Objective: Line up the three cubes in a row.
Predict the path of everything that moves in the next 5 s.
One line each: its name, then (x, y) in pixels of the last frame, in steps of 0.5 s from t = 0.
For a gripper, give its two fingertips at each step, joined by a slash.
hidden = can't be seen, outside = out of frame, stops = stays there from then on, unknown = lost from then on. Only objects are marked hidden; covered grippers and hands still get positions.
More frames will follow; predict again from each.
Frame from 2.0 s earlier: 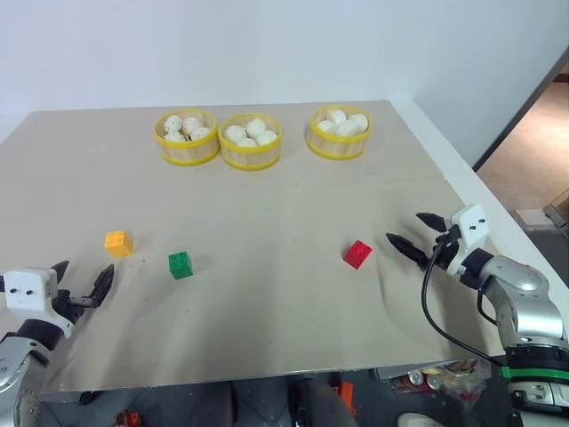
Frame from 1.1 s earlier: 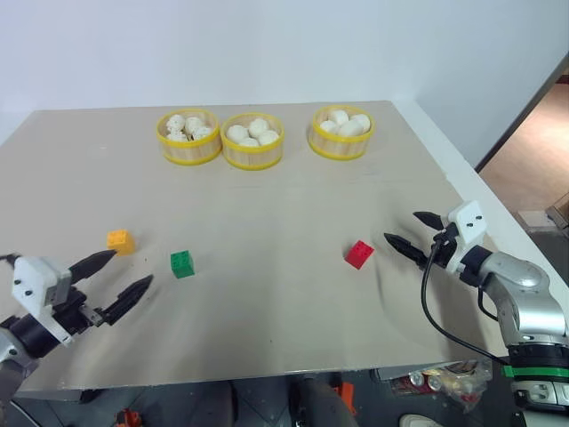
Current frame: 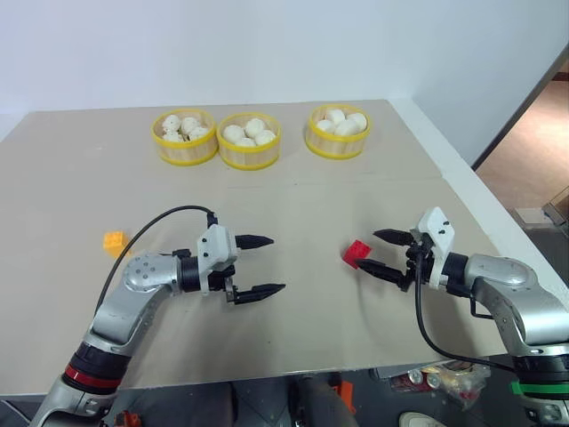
red cube: (357, 254) (357, 254) (346, 255) (314, 258) (318, 261) stops
green cube: hidden (180, 265) (180, 265) (180, 265) (180, 265) (180, 265) (180, 265) (176, 265) (176, 265) (207, 260) (250, 250)
left gripper: (274, 241)/(285, 285) (274, 242)/(289, 284) (259, 253)/(274, 293) (250, 260)/(265, 302) (246, 256)/(261, 297) (206, 227)/(227, 262) (189, 232)/(202, 268) (184, 246)/(190, 282) (179, 252)/(184, 286) (208, 248)/(217, 274) (252, 239)/(261, 261)
right gripper: (373, 233)/(354, 260) (361, 243)/(343, 264) (349, 245)/(338, 261) (311, 246)/(311, 268) (313, 247)/(317, 279) (304, 225)/(308, 265) (301, 220)/(304, 262) (297, 216)/(298, 260) (291, 206)/(289, 250) stops

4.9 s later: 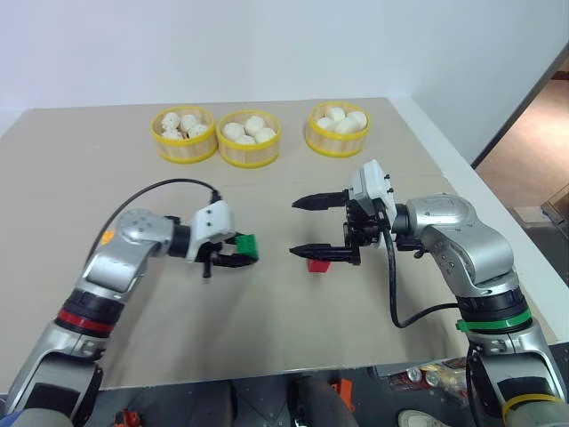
green cube: (246, 247) (267, 259) (270, 263) stops
yellow cube: (117, 244) (117, 244) (117, 244) (117, 244) hidden hidden (117, 244) (117, 244) (133, 247) (171, 257) (210, 266)
left gripper: (248, 237)/(258, 259) (268, 250)/(275, 270) (272, 254)/(278, 276) (270, 248)/(275, 285) (224, 221)/(239, 253) (132, 213)/(172, 220) (92, 215)/(138, 211) (93, 228)/(134, 225) (116, 239)/(149, 240) (162, 248)/(184, 257) (208, 256)/(218, 274)
right gripper: (292, 205)/(289, 250) (292, 202)/(288, 246) (292, 202)/(288, 246) (292, 205)/(288, 249) (295, 209)/(291, 253) (296, 214)/(295, 257) (294, 214)/(293, 258) (291, 197)/(287, 240) (293, 188)/(287, 229) (296, 193)/(290, 234) (299, 198)/(294, 239)

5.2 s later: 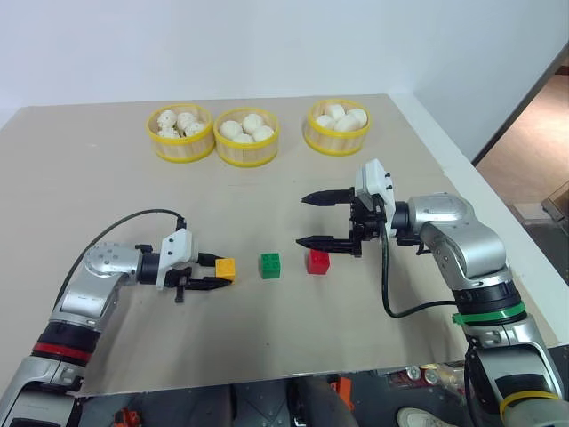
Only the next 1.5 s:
left gripper: (226, 260)/(232, 281) (227, 262)/(233, 288) (229, 260)/(234, 292) (210, 212)/(222, 249)
right gripper: (300, 200)/(295, 241) (302, 204)/(297, 244) (303, 206)/(298, 246) (312, 181)/(300, 217)

